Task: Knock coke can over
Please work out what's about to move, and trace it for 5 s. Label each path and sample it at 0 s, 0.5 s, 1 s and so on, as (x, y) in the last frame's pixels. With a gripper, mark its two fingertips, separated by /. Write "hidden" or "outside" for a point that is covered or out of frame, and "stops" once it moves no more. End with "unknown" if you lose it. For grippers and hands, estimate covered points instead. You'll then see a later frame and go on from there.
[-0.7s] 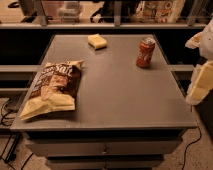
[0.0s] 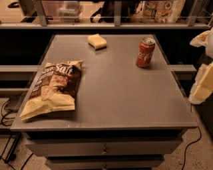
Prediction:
red coke can: (145, 53) (145, 53) (145, 53) (145, 53) (145, 53) (145, 53) (142, 52) (140, 52) (135, 50) (130, 48) (127, 48)
robot gripper: (193, 101)/(191, 43) (183, 88)/(187, 37) (173, 76)/(183, 31) (163, 72)/(176, 32) (154, 69)/(168, 33) (145, 65)/(159, 35) (140, 60)/(151, 39) (134, 56)/(142, 43) (128, 54)/(134, 42) (124, 54)/(128, 41) (123, 56)/(125, 42)

